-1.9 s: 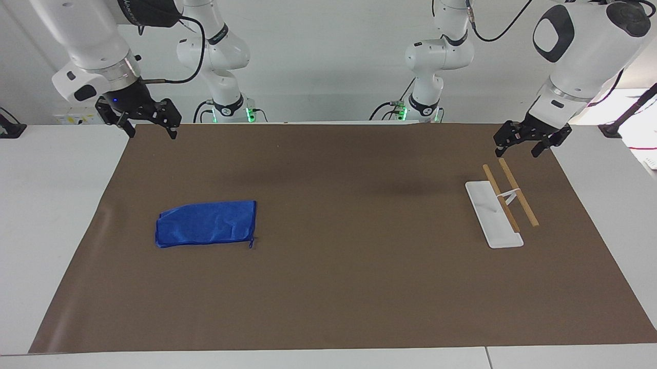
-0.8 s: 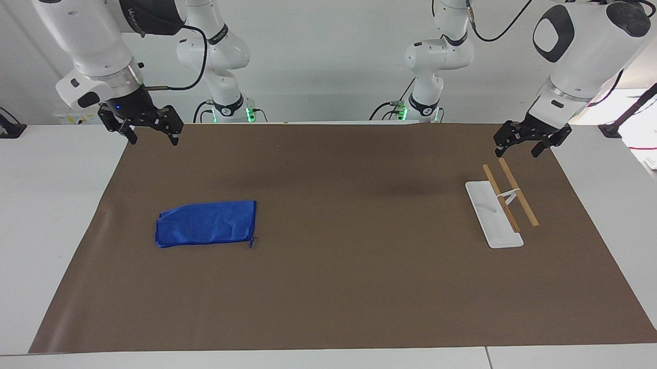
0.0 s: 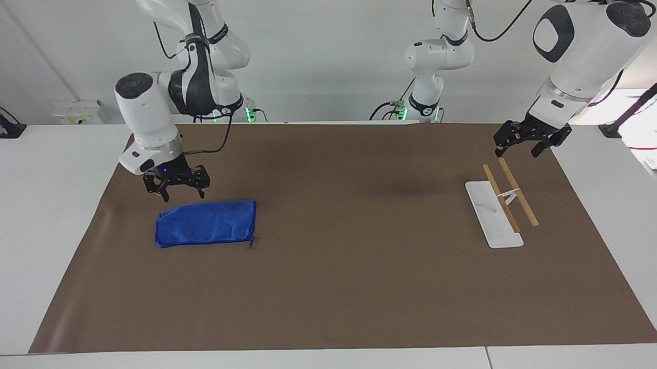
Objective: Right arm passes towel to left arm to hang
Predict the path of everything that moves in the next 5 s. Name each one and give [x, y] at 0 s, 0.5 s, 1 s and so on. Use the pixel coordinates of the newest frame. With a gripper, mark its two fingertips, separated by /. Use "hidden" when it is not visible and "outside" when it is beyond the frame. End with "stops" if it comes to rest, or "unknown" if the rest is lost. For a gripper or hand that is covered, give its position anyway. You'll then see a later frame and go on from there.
blue towel: [207, 223] [207, 223] [207, 223] [215, 220] [223, 218] [278, 215] [336, 203] [380, 188] [403, 175] [412, 168] [414, 168]
robot's left gripper: [500, 154]/[533, 154] [500, 154]/[533, 154] [500, 154]/[533, 154] [500, 154]/[533, 154] [500, 154]/[533, 154] [500, 154]/[533, 154] [500, 154]/[533, 154] [498, 152]/[531, 152] [465, 164]/[486, 155] [449, 188]/[443, 165] [435, 188]/[426, 163]
robot's right gripper: [167, 200]/[200, 197] [171, 222]/[201, 217] [184, 225]/[202, 221] [199, 219]/[201, 219] [210, 203]/[212, 202] [265, 197]/[267, 197] [335, 190]/[337, 190] [383, 172]/[384, 173] [398, 162]/[398, 164] [410, 153]/[411, 154] [410, 154]/[411, 155]

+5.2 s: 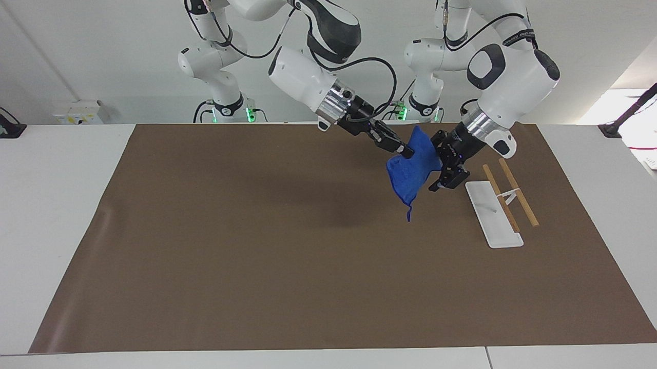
blue towel: [414, 168] [415, 170] [417, 173] [437, 189] [462, 205] [468, 201] [508, 207] [517, 202] [517, 200] [508, 208] [507, 209]
robot's left gripper: [433, 189]/[423, 166] [430, 183]/[429, 181] [434, 184]/[434, 184] [450, 186]/[450, 186] [467, 190]/[467, 189] [490, 192]/[490, 191] [536, 193]/[536, 193] [558, 185]/[557, 185] [557, 182]/[557, 182] [571, 190]/[557, 179] [584, 196]/[571, 176]
robot's right gripper: [410, 154]/[411, 155] [410, 156]/[410, 157] [408, 158]/[409, 159] [401, 161]/[405, 165] [341, 197]/[360, 199] [244, 222]/[271, 223] [180, 197]/[214, 199] [137, 143]/[176, 148] [130, 142]/[169, 146] [129, 136]/[167, 141] [138, 135]/[177, 138]

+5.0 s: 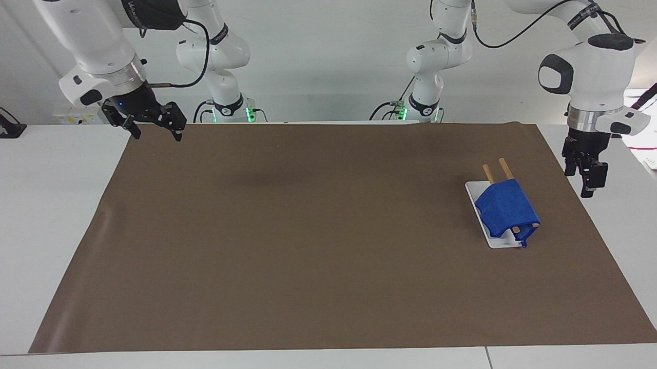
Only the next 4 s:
robot's left gripper: [586, 195]/[571, 176] [537, 200]/[552, 183] [485, 187]/[512, 176] [501, 158]/[533, 154] [507, 144]/[540, 142] [499, 139]/[533, 139] stops

